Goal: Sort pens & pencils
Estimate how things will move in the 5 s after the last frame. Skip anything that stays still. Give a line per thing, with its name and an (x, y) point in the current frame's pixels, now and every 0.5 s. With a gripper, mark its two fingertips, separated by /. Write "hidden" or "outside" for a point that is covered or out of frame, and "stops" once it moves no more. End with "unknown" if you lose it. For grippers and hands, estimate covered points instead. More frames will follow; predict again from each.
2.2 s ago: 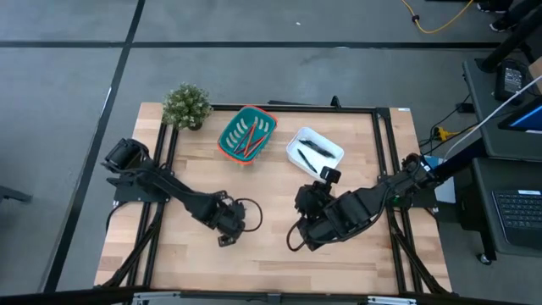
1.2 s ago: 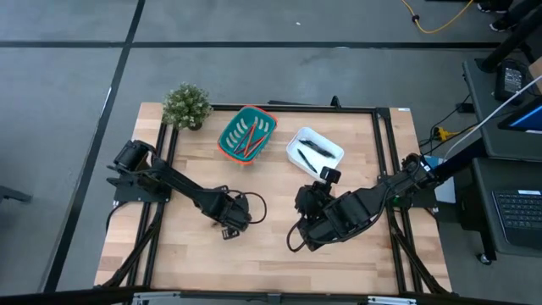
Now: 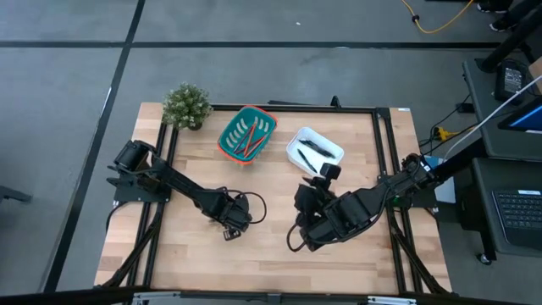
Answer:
black pen: hidden hidden hidden (297, 187) (305, 172) (306, 164) (308, 167) hidden hidden hidden hidden
robot's left gripper: (233, 215)/(233, 216) (244, 209)/(244, 210) (269, 191)/(269, 192) (288, 179)/(288, 180) (299, 153)/(299, 154) (300, 152)/(300, 153) (311, 159)/(310, 159) (319, 157)/(318, 158) (318, 157)/(317, 158) (318, 157)/(316, 160) (312, 140)/(311, 145)
robot's right gripper: (301, 185)/(304, 179) (299, 159)/(304, 153) (313, 137)/(318, 130) (312, 141)/(317, 134) (313, 140)/(317, 133) (313, 135)/(318, 128) (313, 127)/(318, 121) (312, 123)/(316, 117) stops

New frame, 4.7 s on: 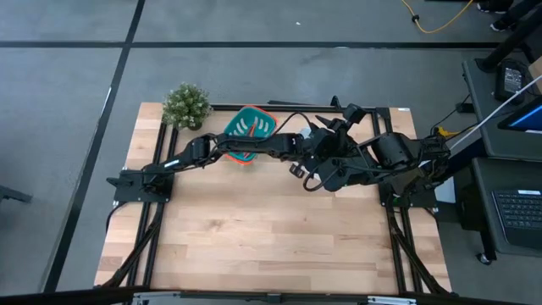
robot's left gripper: (318, 153)/(315, 157) (301, 131)/(301, 136) (242, 142)/(243, 146) (211, 169)/(211, 169) (219, 190)/(220, 192) (244, 185)/(244, 186) (240, 170)/(240, 171) (228, 163)/(228, 163) stops
robot's right gripper: (312, 124)/(316, 117) (318, 122)/(323, 115) (342, 154)/(346, 146) (358, 172)/(360, 168) (355, 187)/(356, 186) (352, 180)/(353, 179) (362, 161)/(362, 160) (362, 161)/(362, 159) (360, 163)/(360, 162) stops

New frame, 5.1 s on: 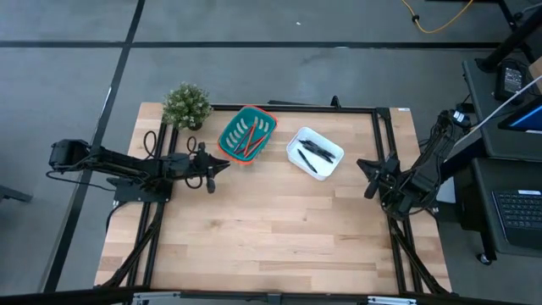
robot's left gripper: (230, 163)/(231, 165) (229, 161)/(230, 163) (216, 142)/(217, 144) (196, 129)/(197, 131) (189, 130)/(190, 132) (209, 145)/(210, 147) (213, 150)/(213, 152) stops
robot's right gripper: (357, 162)/(358, 160) (359, 156)/(360, 154) (375, 136)/(377, 136) (381, 133)/(382, 133) (383, 132)/(384, 132) (383, 132)/(384, 132) (383, 132)/(384, 132) (383, 131)/(385, 131) (379, 132)/(381, 131) (381, 131)/(384, 130) (396, 128)/(398, 128)

